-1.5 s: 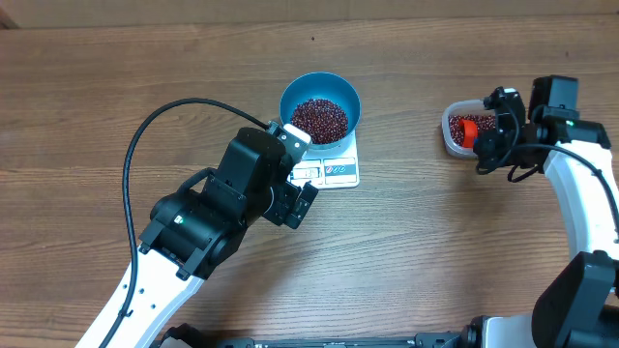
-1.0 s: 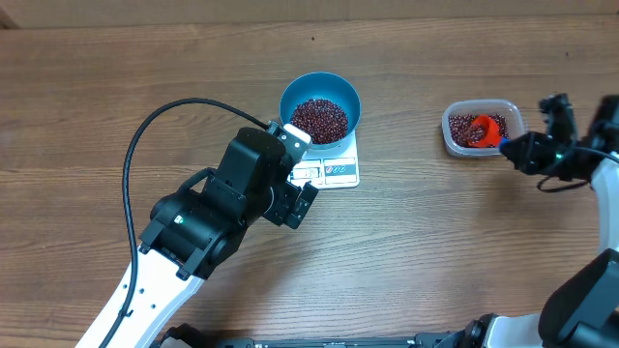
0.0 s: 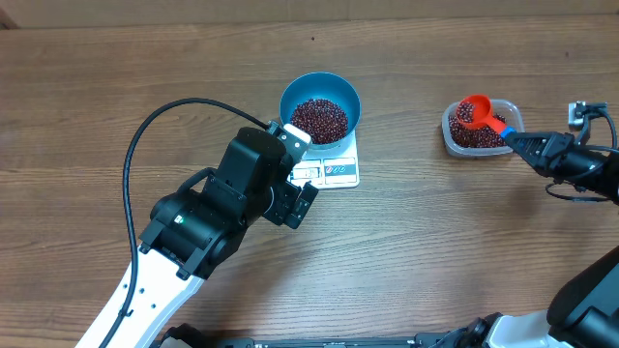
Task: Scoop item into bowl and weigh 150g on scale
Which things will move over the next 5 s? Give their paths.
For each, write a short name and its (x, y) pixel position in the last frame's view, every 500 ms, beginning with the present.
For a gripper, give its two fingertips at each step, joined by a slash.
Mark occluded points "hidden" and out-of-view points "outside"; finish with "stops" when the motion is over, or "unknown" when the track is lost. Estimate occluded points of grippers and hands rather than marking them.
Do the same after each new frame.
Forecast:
orange scoop with blue handle: (487, 119) (433, 111) (379, 102) (357, 98) (360, 99) (360, 101) (356, 104) stops
robot's right gripper: (506, 140)/(506, 140) (455, 132)/(455, 132) (404, 115)/(404, 115) (379, 109)/(379, 109) (382, 109)/(382, 109) (382, 111)/(382, 111) stops

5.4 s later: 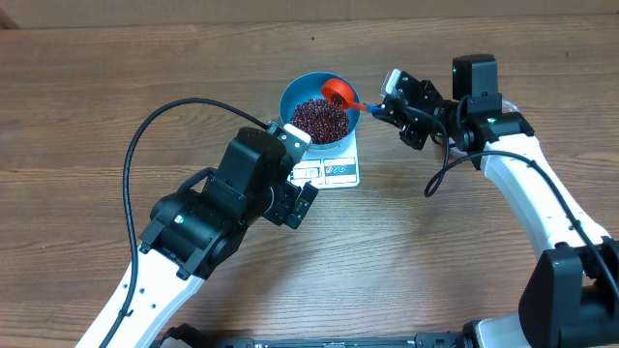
orange scoop with blue handle: (352, 101) (348, 104) (348, 104) (348, 104) (350, 104) (351, 103) (351, 103) (352, 102) (352, 101) (352, 98) (363, 86)

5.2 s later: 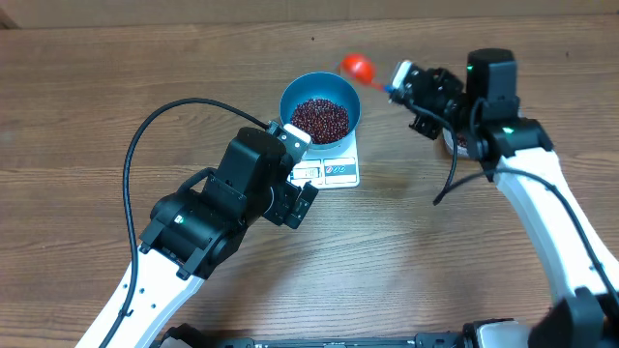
orange scoop with blue handle: (370, 78) (484, 77) (498, 112) (484, 128) (483, 130) (485, 128) (487, 125) (470, 116) (410, 111) (355, 112) (351, 104)
robot's right gripper: (399, 89)/(399, 89) (493, 102)/(493, 102) (500, 128)/(500, 128) (487, 139)/(487, 139) (480, 141)/(480, 141) (492, 141)/(492, 141) (500, 140)/(500, 140) (487, 134)/(487, 134) (437, 127)/(437, 127) (375, 124)/(375, 124) (382, 108)/(382, 108)

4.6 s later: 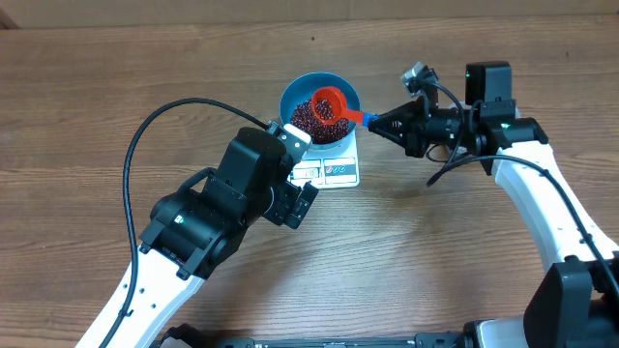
orange scoop with blue handle: (345, 112) (352, 102) (359, 93) (362, 89) (360, 91) (359, 91) (358, 92) (391, 81) (491, 77) (519, 97) (513, 107)
robot's right gripper: (373, 121)/(373, 121) (383, 108)/(383, 108) (387, 99)/(387, 99) (384, 104)/(384, 104) (384, 104)/(384, 104) (384, 103)/(384, 103) (380, 105)/(380, 105) (417, 96)/(417, 96) (508, 100)/(508, 100) (529, 117)/(529, 117) (528, 127)/(529, 127)

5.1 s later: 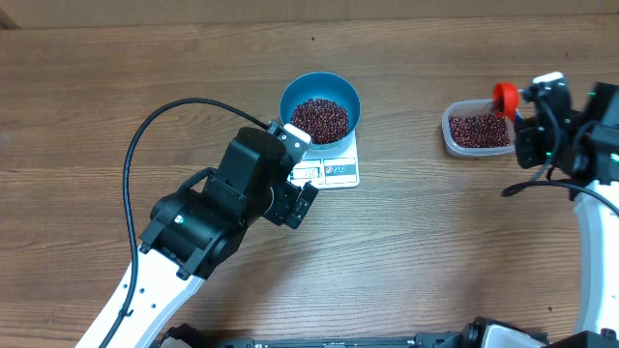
orange scoop with blue handle: (511, 108) (502, 121) (494, 131) (490, 134) (487, 136) (483, 139) (478, 139) stops
robot's right gripper: (519, 127)/(520, 127) (522, 128)/(522, 128) (501, 141)/(501, 141) (506, 126)/(506, 126) (494, 137)/(494, 137) (479, 141)/(493, 149) (465, 136)/(505, 160) (464, 141)/(505, 164) (464, 144)/(506, 164) (468, 145)/(515, 160) (495, 122)/(550, 134)

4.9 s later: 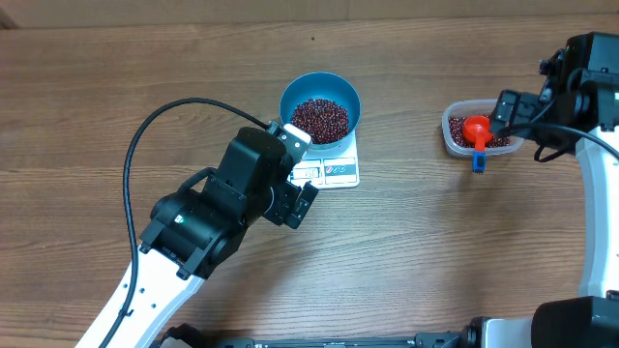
robot's left gripper: (258, 157)/(307, 186) (258, 157)/(307, 186) (258, 157)/(307, 186) (258, 157)/(307, 186) (262, 155)/(311, 183) (285, 175)/(332, 180) (287, 189)/(332, 187) stops

